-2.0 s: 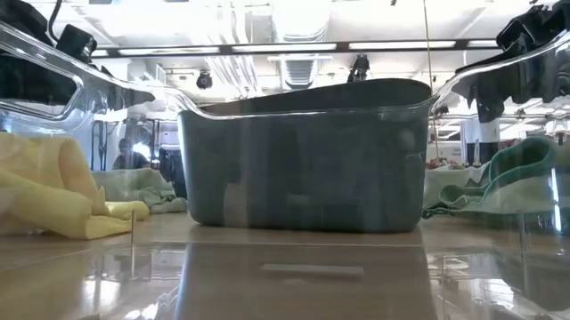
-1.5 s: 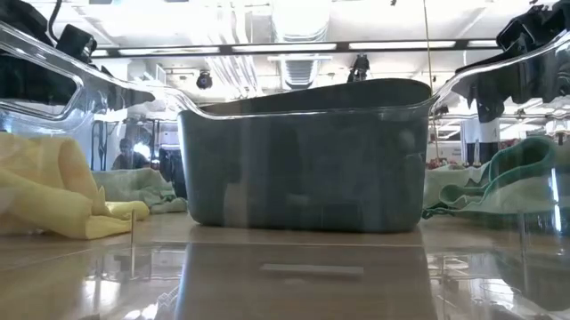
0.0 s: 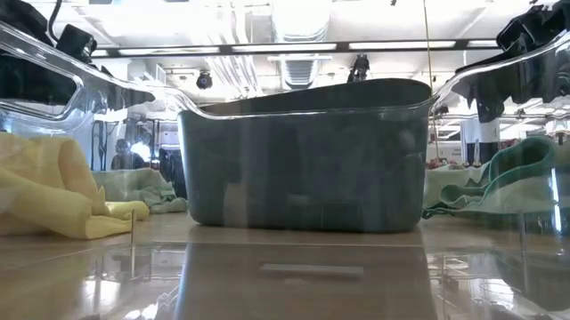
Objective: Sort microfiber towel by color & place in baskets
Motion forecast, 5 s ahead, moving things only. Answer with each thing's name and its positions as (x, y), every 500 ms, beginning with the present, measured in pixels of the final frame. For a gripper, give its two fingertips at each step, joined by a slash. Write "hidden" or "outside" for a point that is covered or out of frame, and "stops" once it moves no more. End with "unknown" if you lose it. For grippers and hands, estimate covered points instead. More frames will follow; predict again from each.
left gripper: (155, 97)/(151, 100) (155, 97)/(151, 100) (155, 97)/(151, 100) (155, 97)/(151, 100) (154, 88)/(151, 93) (155, 84)/(151, 92) (151, 67)/(150, 76) (147, 50)/(148, 60) (144, 33)/(145, 46) (141, 18)/(136, 33) (139, 4)/(127, 21)
right gripper: (455, 71)/(452, 88) (453, 72)/(451, 89) (452, 72)/(450, 90) (451, 71)/(449, 91) (449, 71)/(447, 92) (448, 71)/(447, 92) (451, 60)/(451, 78) (454, 50)/(454, 65) (456, 39)/(456, 51) (454, 31)/(454, 42) (452, 22)/(452, 33)

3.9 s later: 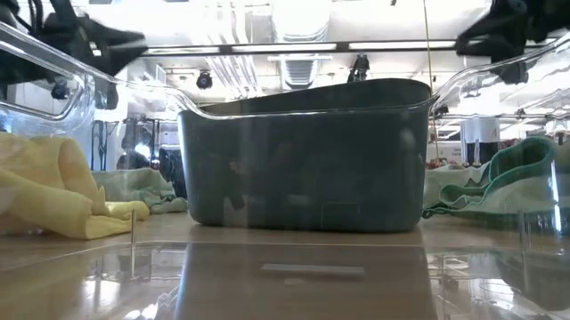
left gripper: (144, 36)/(147, 48) (142, 21)/(138, 36) (139, 6)/(129, 24) (157, 21)/(147, 26) (162, 35)/(157, 42) (163, 40)/(160, 49) (163, 43)/(162, 51) stops
right gripper: (456, 41)/(457, 53) (454, 32)/(454, 44) (452, 24)/(452, 35) (454, 37)/(457, 46) (469, 58)/(473, 64) (465, 73)/(470, 76) (448, 82)/(453, 85) (434, 116)/(439, 119) (443, 141)/(448, 142) (444, 165)/(450, 164) (442, 180)/(450, 177)

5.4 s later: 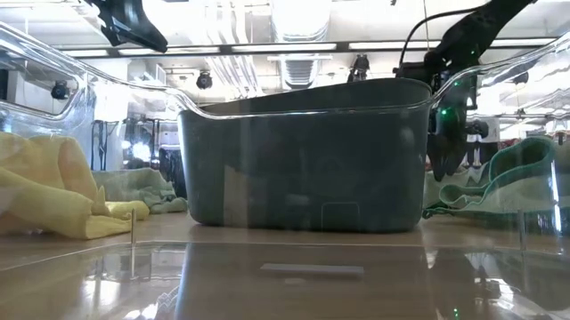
light green towel: (450, 187) (450, 188) (449, 191) (448, 190) (440, 182) (412, 151) (369, 101) (333, 60) (325, 57) (316, 54) (306, 59)
right gripper: (437, 180)/(450, 175) (436, 196)/(448, 191) (438, 204)/(446, 201) (438, 201)/(445, 199) (430, 176)/(435, 176) (405, 116)/(411, 116) (375, 52)/(381, 52) (350, 0)/(356, 0) outside outside (316, 0)/(331, 0)

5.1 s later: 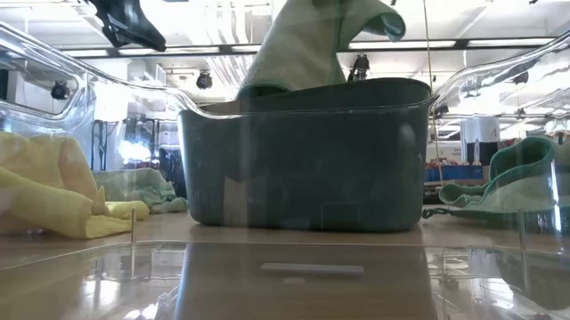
green towel with hanging loop: (518, 185) (518, 185) (518, 185) (518, 185) (518, 185) (518, 185) (518, 185) (519, 189) (520, 190) (520, 191) (501, 173)
left gripper: (166, 43)/(164, 52) (163, 42)/(162, 51) (160, 44)/(160, 52) (161, 43)/(161, 52) (167, 36)/(167, 46) (176, 25)/(175, 36) stops
right gripper: (316, 0)/(331, 0) (319, 5)/(331, 0) (390, 47)/(395, 46) (429, 75)/(434, 74) (468, 108)/(477, 108) (522, 140)/(529, 139) (527, 147)/(537, 146) (535, 161)/(545, 159) (533, 164)/(542, 162) (530, 167)/(538, 165) (529, 169)/(536, 167)

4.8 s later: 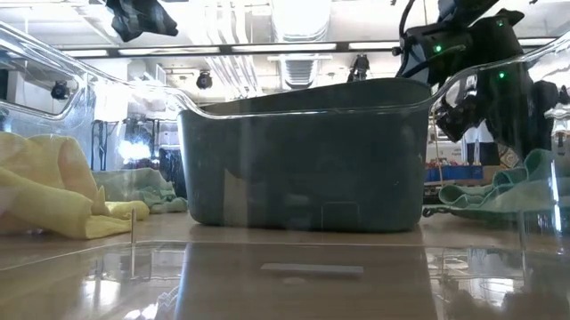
green towel with hanging loop: (520, 192) (473, 145) (425, 98) (375, 55) (325, 35) (321, 40) (305, 56) (305, 69) (302, 74) (297, 78) (294, 77)
left gripper: (176, 25)/(176, 36) (175, 26)/(175, 37) (174, 28)/(174, 39) (173, 29)/(173, 40) (172, 31)/(172, 41) (168, 36)/(167, 46) stops
right gripper: (529, 169)/(536, 167) outside outside outside outside outside outside (322, 10)/(328, 8) (335, 24)/(342, 27) (336, 31)/(344, 41) (331, 47)/(340, 51)

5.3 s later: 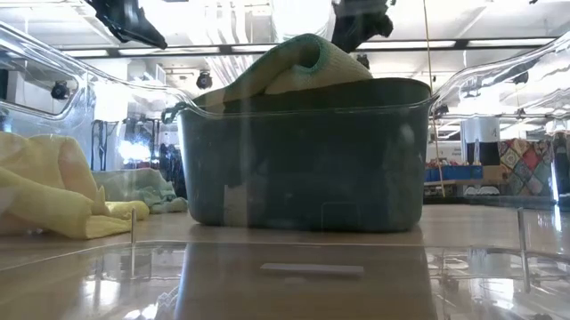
yellow towel: hidden hidden hidden hidden hidden hidden hidden hidden hidden (287, 49) (305, 36)
left gripper: (165, 39)/(166, 49) (161, 44)/(162, 52) (163, 58)/(162, 64) (168, 66)/(166, 71) (171, 64)/(168, 70) (172, 63)/(169, 68) (173, 62)/(170, 68) (173, 62)/(170, 68) (174, 60)/(171, 67) (177, 56)/(175, 63) (179, 52)/(177, 60)
right gripper: (329, 52)/(338, 55) (327, 84)/(341, 85) (324, 102)/(339, 102) (325, 120)/(341, 120) (326, 132)/(342, 132) (324, 146)/(337, 146) (322, 164)/(330, 164) (320, 157)/(326, 157) (304, 75)/(309, 76) (289, 17)/(293, 20) outside

